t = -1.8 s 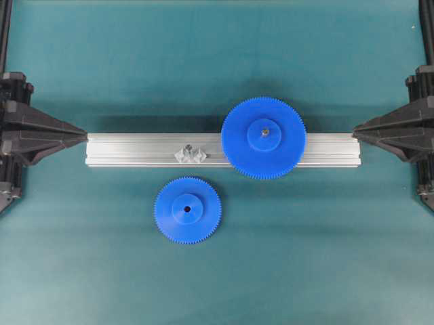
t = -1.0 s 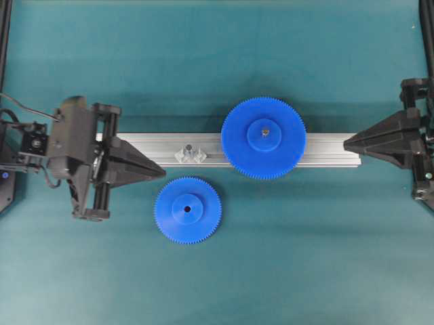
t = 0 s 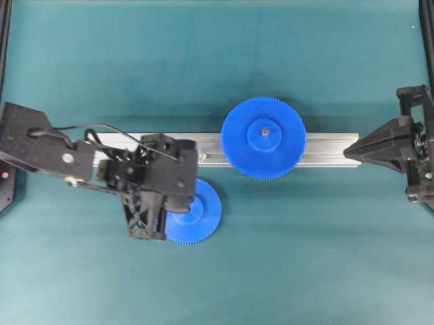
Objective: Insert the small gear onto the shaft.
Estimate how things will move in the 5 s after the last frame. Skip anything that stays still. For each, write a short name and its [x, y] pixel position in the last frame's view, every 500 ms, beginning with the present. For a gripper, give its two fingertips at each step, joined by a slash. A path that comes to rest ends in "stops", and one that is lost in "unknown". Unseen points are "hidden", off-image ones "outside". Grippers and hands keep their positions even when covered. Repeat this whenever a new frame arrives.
robot's left gripper: [191, 199]/[191, 202] [194, 205]/[193, 207] [190, 205]/[190, 207] [188, 207]/[188, 210] [185, 209]/[184, 211] [195, 198]/[192, 225] [195, 189]/[194, 233] [193, 183]/[193, 226] [190, 185]/[190, 228] [190, 186]/[190, 229] [190, 189]/[190, 232]

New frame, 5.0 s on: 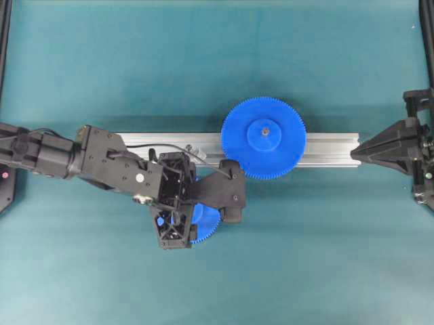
small blue gear: [188, 210] [188, 210] [188, 210] [188, 210] [188, 210] [190, 211] [194, 193] [196, 165] [194, 145] [191, 144] [190, 148]
robot's left gripper: [190, 189]/[190, 232] [190, 190]/[190, 233] [190, 190]/[190, 233] [191, 195]/[191, 228] [192, 195]/[192, 228] [195, 194]/[195, 228] [198, 175]/[196, 213] [200, 137]/[198, 175] [199, 119]/[198, 157] [193, 120]/[193, 157] [193, 127]/[193, 162]

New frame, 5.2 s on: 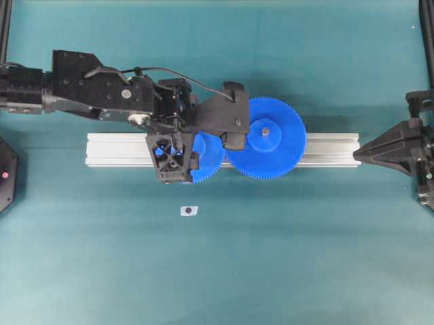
robot's left gripper: [193, 130]/[193, 165] [187, 129]/[188, 163] [187, 128]/[187, 161] [185, 127]/[185, 161] [182, 124]/[183, 163] [189, 122]/[190, 162] [197, 116]/[198, 158] [198, 119]/[198, 164] stops

